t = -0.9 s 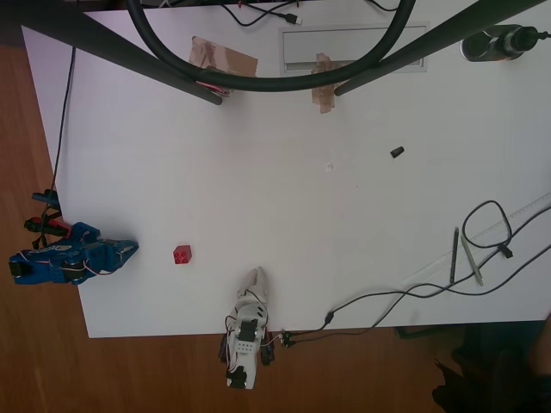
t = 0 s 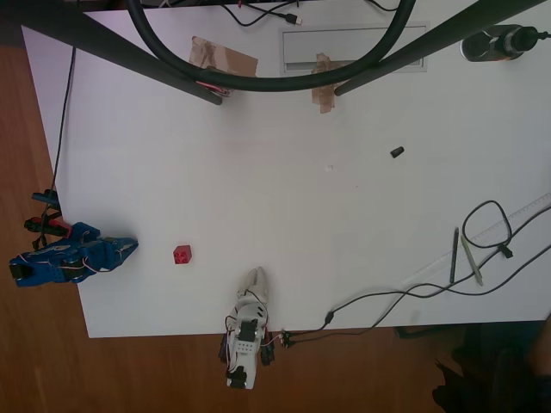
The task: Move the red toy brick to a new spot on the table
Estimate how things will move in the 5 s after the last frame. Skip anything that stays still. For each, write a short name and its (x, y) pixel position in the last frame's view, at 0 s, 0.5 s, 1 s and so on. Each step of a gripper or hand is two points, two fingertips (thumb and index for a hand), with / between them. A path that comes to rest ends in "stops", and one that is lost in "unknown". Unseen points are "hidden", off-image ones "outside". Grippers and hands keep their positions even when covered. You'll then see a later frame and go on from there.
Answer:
red toy brick: (182, 255) (182, 255) (182, 255) (182, 255) (182, 255) (182, 255) (166, 276) (146, 303) (125, 330) (112, 327) (107, 326)
human hand: outside outside outside outside outside outside outside outside (25, 59)/(38, 64) (22, 57)/(35, 62) (41, 38)/(59, 47)
gripper: (140, 241)/(140, 241) (140, 241)/(140, 241) (140, 241)/(140, 241) (140, 242)/(140, 242) (165, 254)/(165, 247) (185, 269)/(185, 253) (185, 264)/(186, 251) (181, 278)/(185, 271) (128, 343)/(136, 340) (103, 330)/(111, 328) (115, 368)/(129, 360)

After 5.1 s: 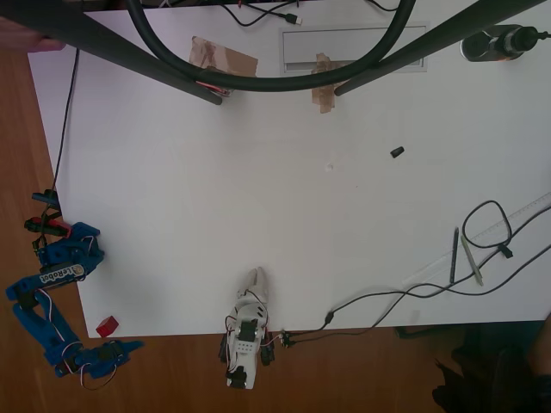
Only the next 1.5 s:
gripper: (131, 363)/(142, 354) (150, 261)/(150, 261) (140, 241)/(140, 241) (140, 241)/(140, 240)

